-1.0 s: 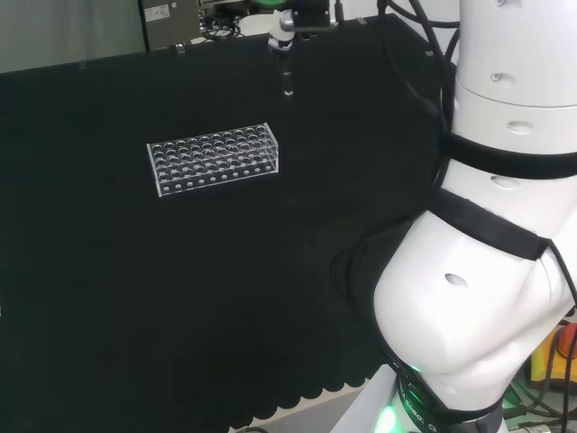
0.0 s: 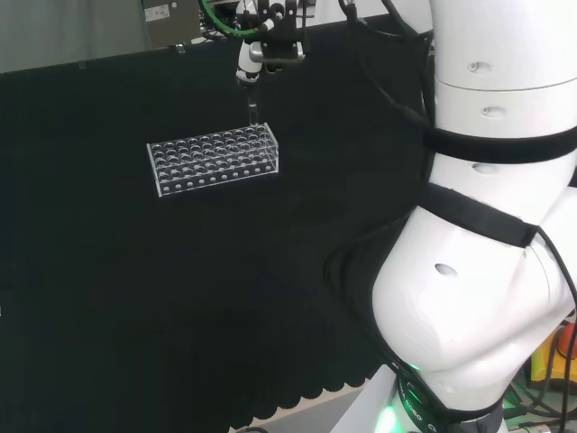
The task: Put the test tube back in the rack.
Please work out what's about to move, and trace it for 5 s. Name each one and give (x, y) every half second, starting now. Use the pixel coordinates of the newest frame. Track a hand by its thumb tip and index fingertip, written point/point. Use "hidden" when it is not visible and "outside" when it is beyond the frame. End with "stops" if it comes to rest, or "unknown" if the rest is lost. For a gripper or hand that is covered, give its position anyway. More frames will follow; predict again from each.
clear glass test tube: (252, 105) (250, 111) (253, 120) (254, 125) (253, 126) (254, 126) (255, 121) (256, 122) (256, 124) (256, 129) (256, 133)
white robot hand: (248, 88)/(255, 84) (246, 95)/(253, 89) (250, 104)/(257, 98) (250, 108)/(258, 102) (250, 109)/(257, 104) (250, 109)/(257, 104) (252, 104)/(259, 98) (253, 104)/(260, 98) (253, 106)/(261, 100) (253, 111)/(260, 106) (252, 115)/(260, 110)

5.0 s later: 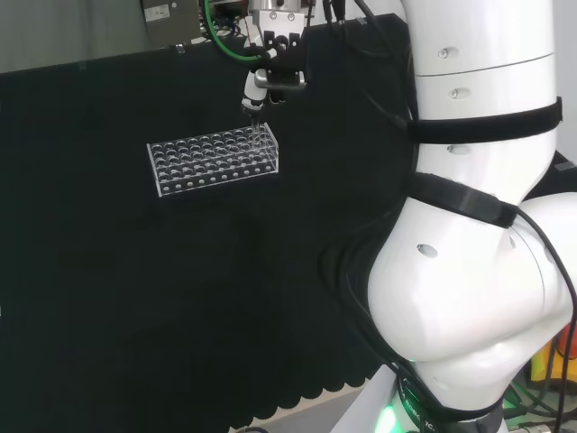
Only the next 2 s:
clear glass test tube: (256, 133) (255, 137) (256, 144) (256, 151) (255, 154)
white robot hand: (252, 115)/(260, 110) (252, 118)/(259, 113) (251, 126)/(259, 121) (250, 135)/(259, 129) (250, 142)/(259, 136)

